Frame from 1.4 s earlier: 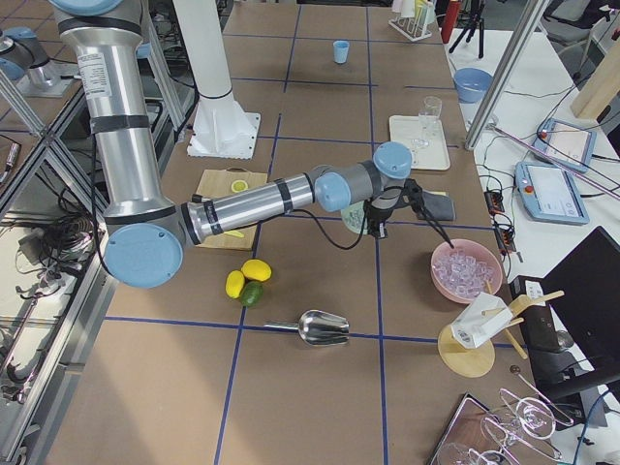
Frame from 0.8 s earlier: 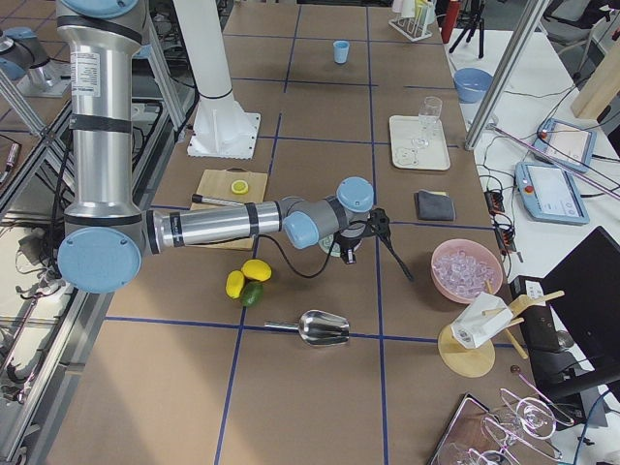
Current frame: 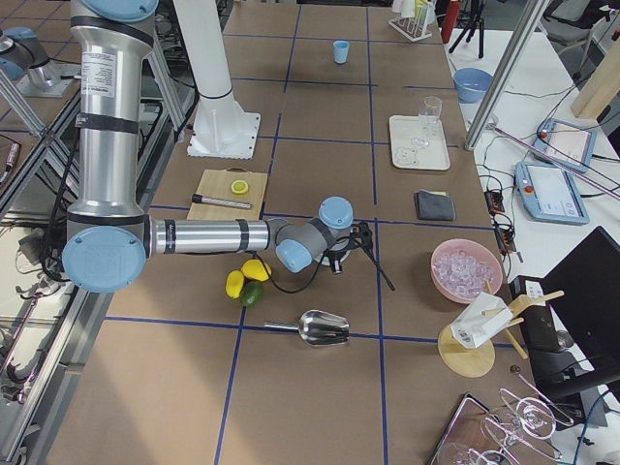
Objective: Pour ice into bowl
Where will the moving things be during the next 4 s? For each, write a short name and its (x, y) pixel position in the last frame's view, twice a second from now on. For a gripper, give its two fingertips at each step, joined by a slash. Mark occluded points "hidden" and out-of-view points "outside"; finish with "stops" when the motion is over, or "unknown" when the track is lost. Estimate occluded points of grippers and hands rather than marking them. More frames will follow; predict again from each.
robot's right gripper: (334, 264)/(334, 265) (339, 251)/(343, 272) (352, 280)/(360, 309) (339, 311)/(343, 346) (341, 308)/(344, 342) (343, 302)/(348, 336) (338, 297)/(344, 331) (334, 298)/(338, 332) (333, 299)/(337, 332)

